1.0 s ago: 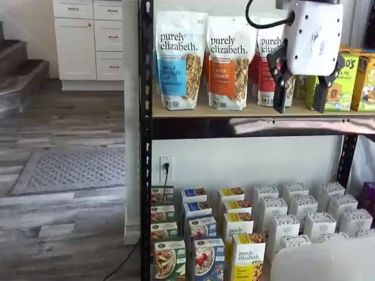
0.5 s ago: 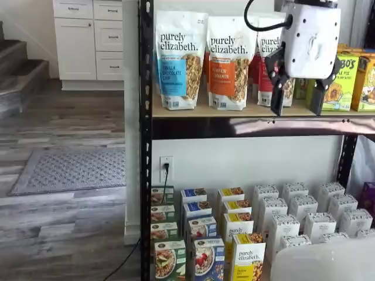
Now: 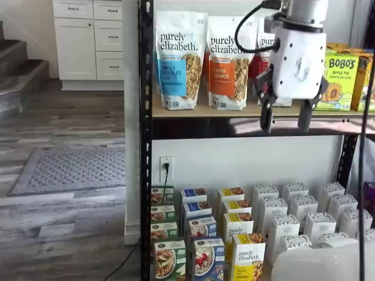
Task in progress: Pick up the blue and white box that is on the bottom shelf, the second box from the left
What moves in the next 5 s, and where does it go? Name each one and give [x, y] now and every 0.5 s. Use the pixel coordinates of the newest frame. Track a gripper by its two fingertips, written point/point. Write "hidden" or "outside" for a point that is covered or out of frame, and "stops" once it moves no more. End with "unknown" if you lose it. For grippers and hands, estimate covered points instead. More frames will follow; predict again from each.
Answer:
robot gripper: [267, 132]/[305, 131] [257, 157]/[293, 156] [249, 180]/[284, 178] [240, 199]/[272, 197] [232, 212]/[264, 211] [226, 222]/[257, 220] [221, 228]/[253, 227] [218, 234]/[248, 233] [215, 240]/[244, 238] [211, 244]/[240, 242] [207, 246]/[235, 245]

